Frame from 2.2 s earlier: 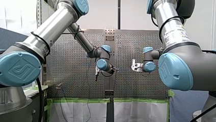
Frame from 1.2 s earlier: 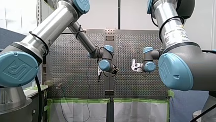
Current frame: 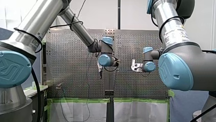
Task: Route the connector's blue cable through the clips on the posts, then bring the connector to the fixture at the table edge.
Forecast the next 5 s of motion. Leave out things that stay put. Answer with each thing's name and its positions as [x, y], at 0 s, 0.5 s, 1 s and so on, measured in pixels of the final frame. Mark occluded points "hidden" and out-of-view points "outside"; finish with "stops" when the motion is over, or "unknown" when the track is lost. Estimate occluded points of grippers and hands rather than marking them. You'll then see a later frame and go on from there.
thin blue cable with connector: [89, 83] [89, 83] [89, 83] [89, 83] [89, 83] [91, 81] [93, 79] [96, 76] [98, 75] stops
robot's left gripper: [117, 63] [113, 57] [111, 52] [106, 51] [100, 63] [94, 71] [93, 72] stops
robot's right gripper: [140, 69] [140, 69] [140, 69] [141, 69] [141, 68] [141, 63] [143, 52] [151, 46] [157, 47] [160, 50] [160, 50]

